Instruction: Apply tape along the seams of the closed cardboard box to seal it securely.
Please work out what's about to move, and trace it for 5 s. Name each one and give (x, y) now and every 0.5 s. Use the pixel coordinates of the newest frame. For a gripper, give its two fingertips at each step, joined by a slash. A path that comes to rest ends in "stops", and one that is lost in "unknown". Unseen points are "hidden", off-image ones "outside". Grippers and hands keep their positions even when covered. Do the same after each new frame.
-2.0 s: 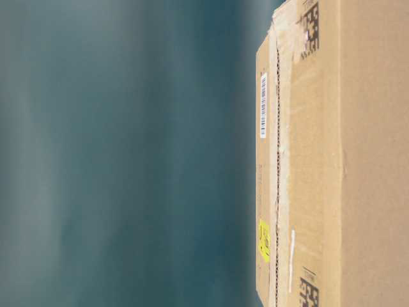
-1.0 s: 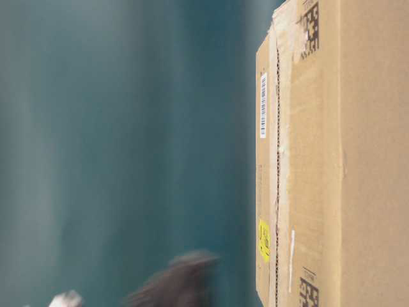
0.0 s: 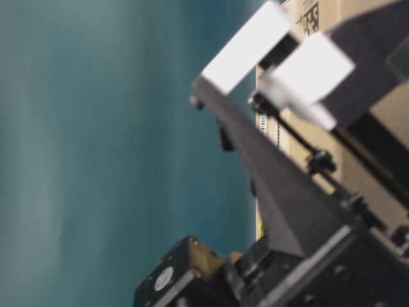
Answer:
strip of brown tape: hidden hidden hidden hidden hidden (233, 116) (249, 145) (269, 158) (275, 164) stops
left gripper: (408, 0)/(408, 58) (408, 0)/(408, 36) (408, 0)/(408, 14) (392, 0)/(394, 0) (288, 22)/(298, 23) (183, 137)/(191, 141) (212, 163)/(218, 167) (245, 180)/(251, 184) (264, 189)/(269, 194) (270, 191)/(274, 197) (270, 191)/(274, 197)
right gripper: outside outside outside outside outside outside outside outside (142, 35)/(135, 35) (153, 97)/(143, 98) (204, 161)/(190, 161)

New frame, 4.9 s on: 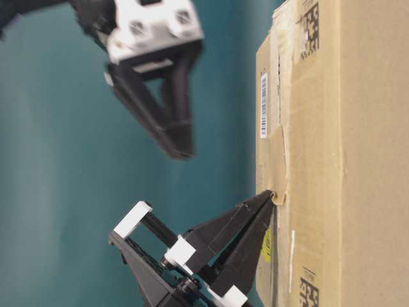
strip of brown tape: (275, 165) (276, 165) (279, 166) (281, 166) (281, 166) (280, 168) (278, 173) stops
left gripper: (270, 191)/(274, 197) (270, 191)/(274, 197) (270, 191)/(275, 197) (274, 190)/(278, 196) (268, 185)/(278, 195) (245, 164)/(278, 205) (248, 168)/(279, 217) (237, 169)/(267, 218) (181, 174)/(224, 212) (199, 159)/(220, 177) (229, 151)/(239, 158)
right gripper: (189, 157)/(176, 158) (274, 177)/(255, 175) (280, 181)/(265, 180) (282, 180)/(267, 179) (282, 180)/(268, 178) (282, 180)/(268, 178) (281, 181)/(266, 178) (282, 174)/(268, 172) (274, 157)/(260, 157) (246, 160)/(235, 160) (245, 169)/(237, 169)

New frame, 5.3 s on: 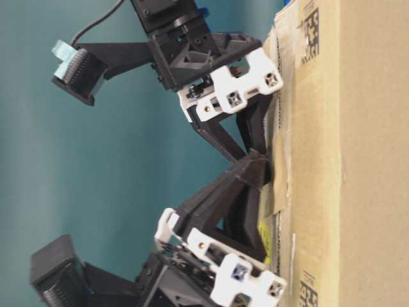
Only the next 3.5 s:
left gripper: (257, 152)/(267, 160) (269, 153)/(279, 160) (275, 158)/(285, 164) (278, 163)/(288, 171) (281, 169)/(290, 177) (281, 183)/(290, 188) (261, 235)/(270, 240) outside
right gripper: (267, 178)/(259, 177) (274, 177)/(266, 176) (277, 179)/(269, 178) (278, 183)/(270, 183) (279, 187)/(271, 187) (282, 182)/(274, 181) (251, 127)/(244, 127) (150, 35)/(142, 35)

